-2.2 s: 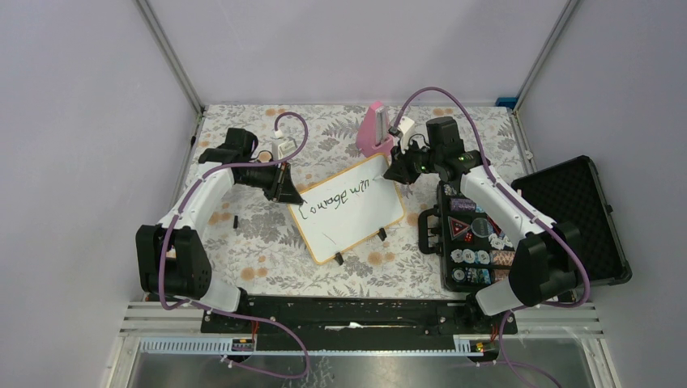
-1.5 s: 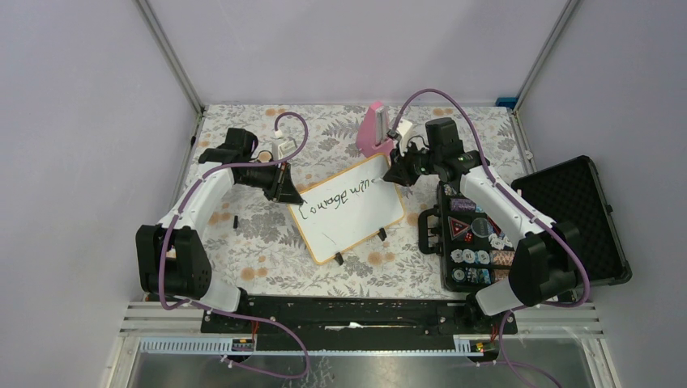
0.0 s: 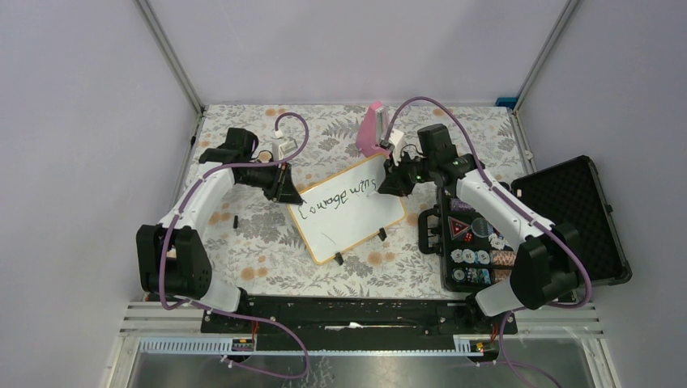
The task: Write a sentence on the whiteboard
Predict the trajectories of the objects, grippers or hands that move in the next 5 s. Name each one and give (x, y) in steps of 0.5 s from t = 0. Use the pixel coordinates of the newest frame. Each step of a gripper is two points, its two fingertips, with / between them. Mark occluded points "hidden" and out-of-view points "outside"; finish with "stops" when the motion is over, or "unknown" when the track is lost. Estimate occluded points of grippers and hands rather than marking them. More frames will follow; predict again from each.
whiteboard marker: (380, 191) (363, 208) (348, 222) (340, 222) (336, 224) stops
robot's right gripper: (379, 190)/(380, 188) (364, 205)/(365, 203) (348, 223)/(348, 221) (338, 223)/(338, 221) (335, 225)/(335, 222) (335, 225)/(335, 222) (336, 223)/(337, 220) (333, 224)/(334, 222) stops

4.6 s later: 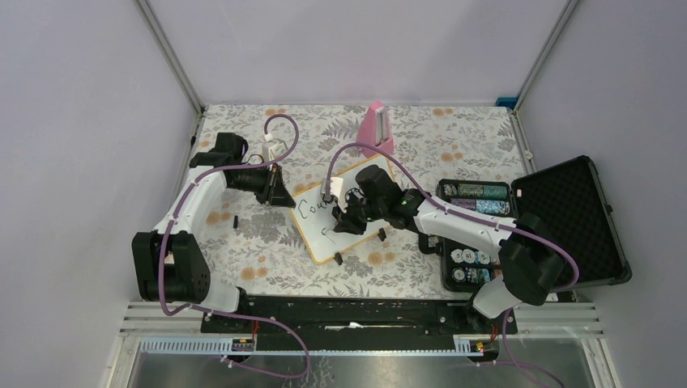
whiteboard marker: (335, 229) (336, 227) (336, 224) (338, 226) (341, 229) (342, 223) (342, 217) (341, 217) (343, 222) stops
robot's right gripper: (335, 229)/(336, 226) (336, 226)/(337, 224) (336, 223)/(336, 220) (336, 223)/(336, 221) (340, 229)/(341, 227) (344, 218)/(344, 215) (342, 215)/(342, 212) (340, 215)/(341, 213) (342, 225)/(343, 223) stops

